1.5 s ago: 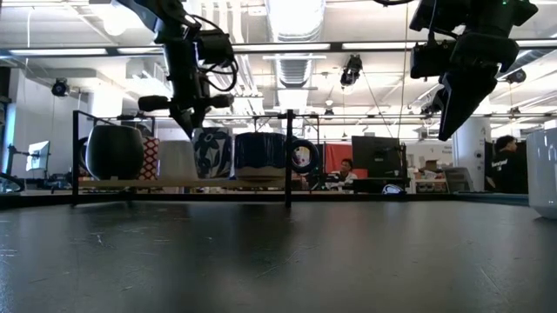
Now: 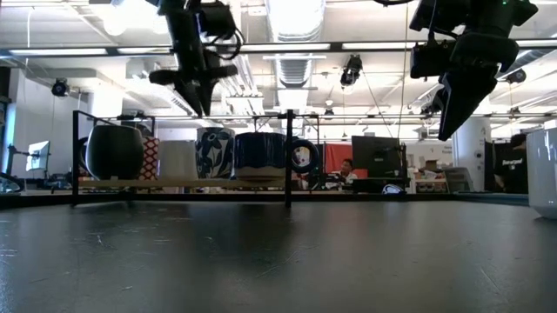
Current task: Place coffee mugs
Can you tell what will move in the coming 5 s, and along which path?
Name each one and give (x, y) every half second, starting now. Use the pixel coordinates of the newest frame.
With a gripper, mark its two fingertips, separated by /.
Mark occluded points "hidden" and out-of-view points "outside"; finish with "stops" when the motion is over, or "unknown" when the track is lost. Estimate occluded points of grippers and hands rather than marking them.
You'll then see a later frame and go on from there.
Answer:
left gripper: (200, 117)/(208, 116) (205, 122)/(210, 120) (209, 127)/(213, 125) (211, 133)/(214, 130) (211, 140)/(214, 136) (212, 142)/(215, 139) (211, 142)/(214, 139) (212, 144)/(215, 141) (217, 144)/(218, 142) stops

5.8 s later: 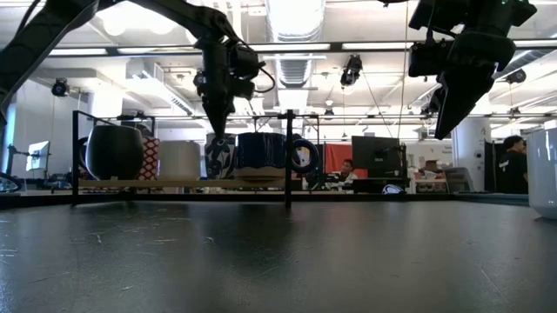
white mug with black lettering: (551, 173) (551, 173) (551, 173) (551, 173) (551, 173) (551, 173) (551, 173) (551, 173) (546, 171) (520, 160) (493, 148)
left gripper: (219, 143)/(222, 140) (223, 115)/(225, 112) (234, 93)/(237, 90) (249, 50)/(253, 46) (241, 36)/(245, 30) (226, 31)/(231, 22) outside outside outside outside outside
right gripper: (440, 140)/(436, 137) (440, 140)/(436, 137) (440, 140)/(436, 137) (440, 140)/(436, 137) (433, 135)/(429, 132) (425, 128)/(420, 125) (468, 127)/(459, 125) (523, 127)/(510, 126) (551, 134)/(542, 133) (520, 127)/(512, 126) (489, 119)/(481, 119)

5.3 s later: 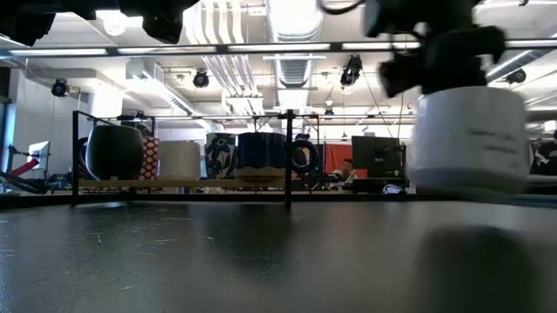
white mug with black lettering: (478, 142) (376, 159) (334, 172) (327, 177) (326, 177) (326, 177) (326, 177) (328, 175) (331, 168) (321, 136) (275, 103)
right gripper: (470, 115)/(463, 115) (363, 132)/(359, 131) (335, 154)/(332, 152) (336, 154)/(333, 151) (353, 143)/(348, 140) (370, 147)/(364, 143) (371, 164)/(364, 158) (357, 170)/(350, 164) (337, 152)/(332, 146) (310, 113)/(305, 106) (265, 70)/(262, 63)

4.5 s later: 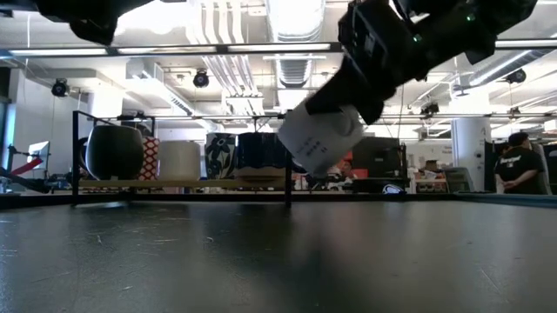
white mug with black lettering: (321, 136) (275, 103) (243, 108) (205, 117) (184, 125) (178, 130) (180, 139) (180, 145) (182, 144) (184, 153) (186, 154)
right gripper: (310, 113)/(305, 106) (265, 70)/(262, 63) (229, 74)/(227, 66) (186, 82)/(185, 76) (165, 88)/(167, 84) (159, 94)/(163, 92) (156, 105)/(162, 105) (153, 113)/(161, 113) (153, 115)/(162, 115) (158, 126)/(166, 126) (154, 136)/(164, 136)

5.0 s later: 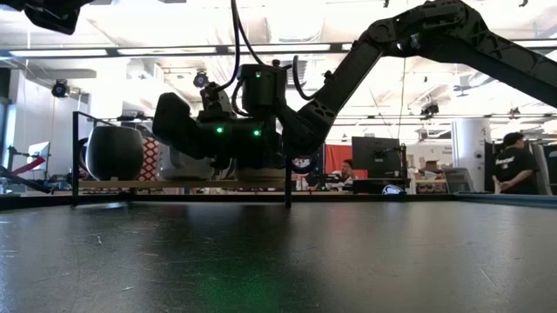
navy mug with ring handle: (271, 156) (271, 156) (272, 156) (273, 156) (279, 156) stops
right gripper: (154, 136)/(164, 136) (153, 148)/(163, 148) (154, 153)/(164, 153) (156, 154)/(165, 154) (164, 162)/(174, 161) (161, 158)/(178, 159) (169, 163)/(189, 163) (174, 158)/(192, 160) (178, 153)/(194, 157) (211, 141)/(224, 145) (250, 135)/(260, 138)

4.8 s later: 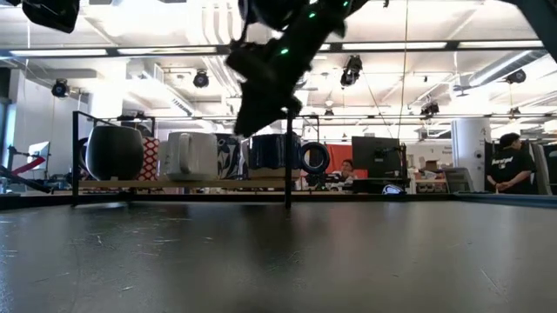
navy mug with ring handle: (283, 156) (283, 156) (283, 156) (283, 156) (278, 156) (274, 156) stops
right gripper: (235, 133)/(246, 136) (273, 139)/(282, 141) (312, 145)/(317, 146) (334, 153)/(338, 153) (325, 154)/(329, 155) (319, 152)/(323, 153) (325, 151)/(329, 152) (337, 149)/(341, 150) (348, 148)/(352, 149) stops

